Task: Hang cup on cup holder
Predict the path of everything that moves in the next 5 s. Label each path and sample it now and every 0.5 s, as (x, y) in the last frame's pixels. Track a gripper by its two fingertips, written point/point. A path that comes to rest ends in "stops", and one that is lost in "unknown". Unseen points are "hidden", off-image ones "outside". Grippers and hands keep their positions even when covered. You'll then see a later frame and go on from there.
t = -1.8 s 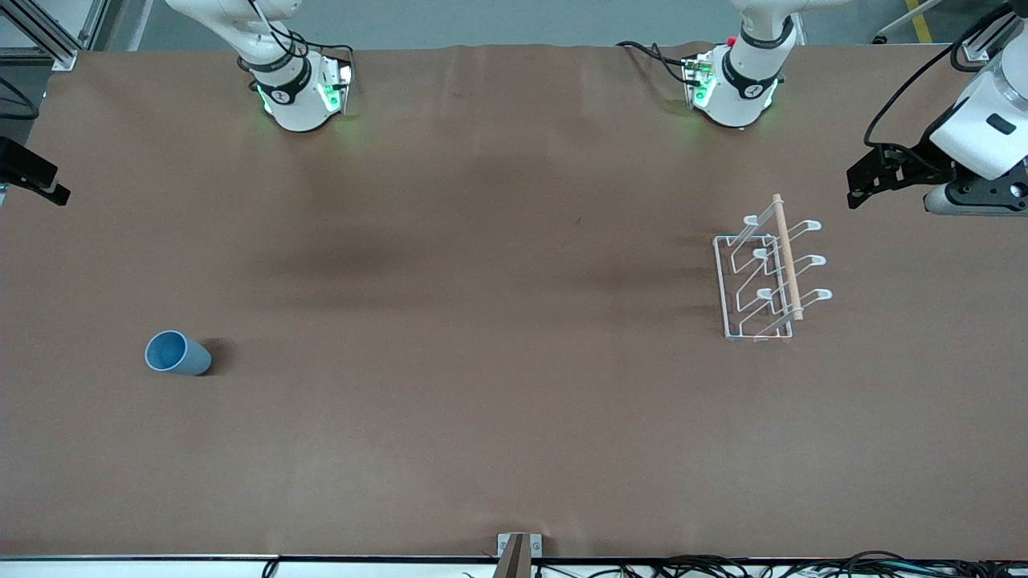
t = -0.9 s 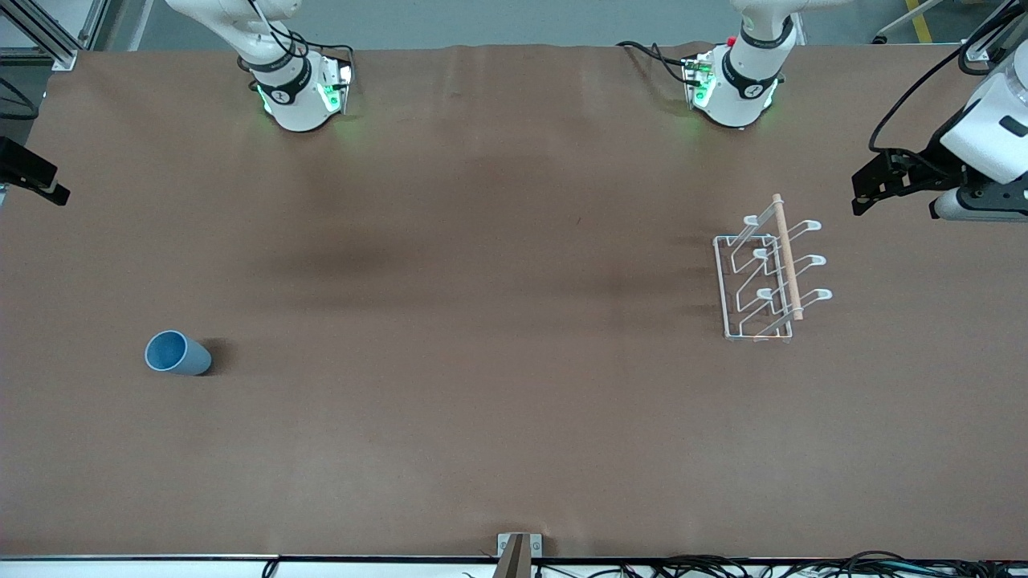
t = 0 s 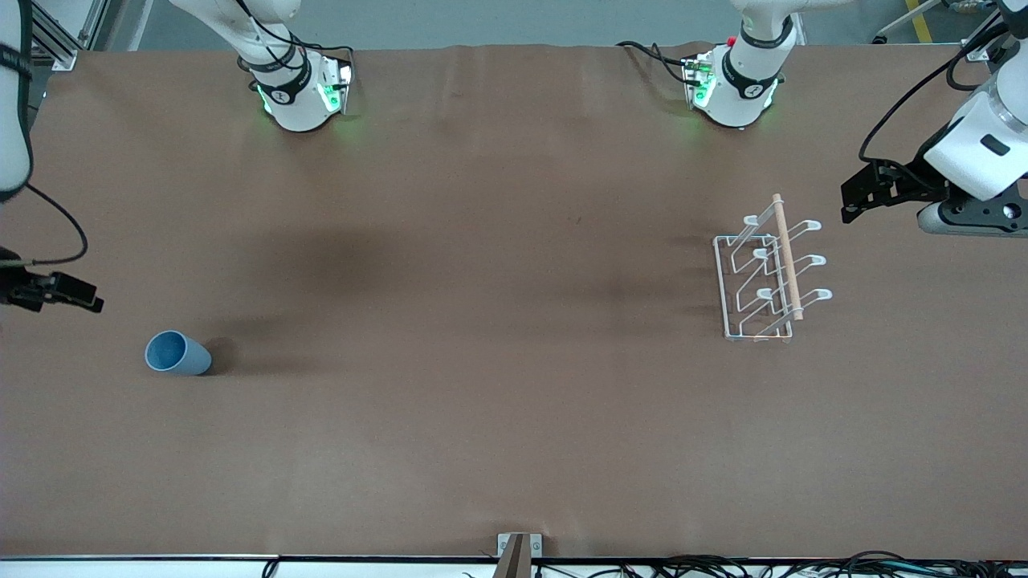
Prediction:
blue cup: (178, 353) (178, 353) (178, 353) (178, 353) (188, 349) (226, 323) (280, 287) (327, 247) (375, 215) (405, 197) (420, 190)
robot's left gripper: (847, 218)/(917, 222) (849, 224)/(918, 228) (852, 224)/(922, 227) (851, 224)/(921, 228) (846, 224)/(916, 229) (836, 223)/(906, 230) (753, 204)/(821, 222) (611, 161)/(670, 196) (549, 166)/(599, 210) (484, 128)/(524, 177) (434, 121)/(469, 170)
robot's right gripper: (41, 306)/(97, 307) (96, 341)/(143, 341) (122, 353)/(164, 351) (148, 354)/(173, 352) (167, 353)/(169, 353) (193, 326)/(195, 326) (262, 289)/(263, 288) (325, 252)/(325, 251) (375, 219)/(375, 217) (403, 203)/(404, 202) (418, 199)/(418, 197)

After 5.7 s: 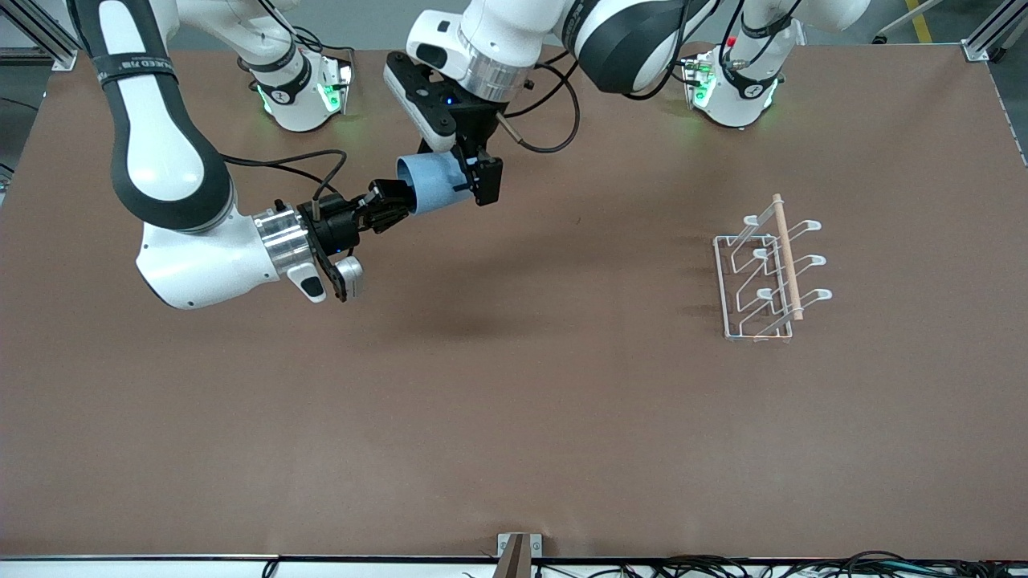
blue cup: (439, 181) (441, 180) (445, 184) (520, 197) (655, 214) (774, 251) (776, 268) (787, 278) (793, 285) (785, 287) (770, 292)
robot's left gripper: (423, 156)/(455, 203) (426, 166)/(452, 213) (431, 180)/(451, 217) (511, 191)/(534, 226) (645, 206)/(670, 237) (764, 241)/(790, 276) (773, 260)/(789, 296) (785, 265)/(795, 304) (796, 269)/(805, 308) (790, 270)/(799, 309) (779, 268)/(793, 311)
robot's right gripper: (436, 188)/(437, 186) (440, 184)/(440, 183) (439, 188)/(441, 184) (422, 208)/(432, 188) (307, 258)/(331, 242) (141, 264)/(191, 251) (27, 240)/(99, 230) (31, 188)/(103, 189) (32, 172)/(104, 174) (34, 177)/(105, 179) (39, 183)/(110, 186)

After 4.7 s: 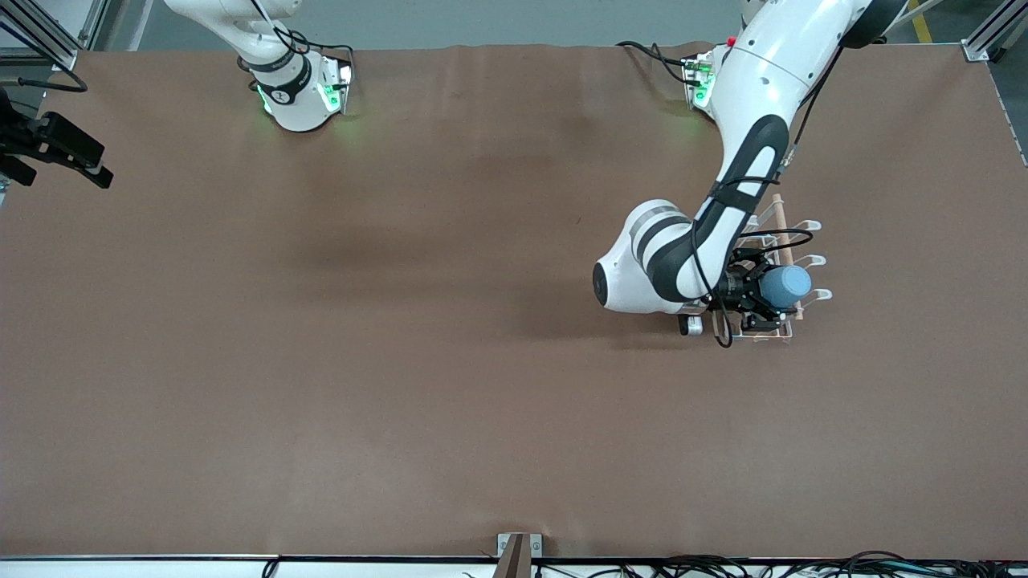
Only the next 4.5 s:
blue cup: (782, 287) (763, 295) (748, 300) stops
robot's left gripper: (788, 271)/(797, 309) (777, 268)/(793, 312) (763, 272)/(790, 313) (752, 275)/(805, 298) (754, 295)/(814, 294) (834, 287)/(900, 277) (887, 243)/(955, 235) (877, 193)/(946, 187) (875, 184)/(946, 184) (871, 180)/(940, 182)
robot's right gripper: (36, 179)/(107, 182) (43, 191)/(112, 194) (36, 209)/(105, 213) stops

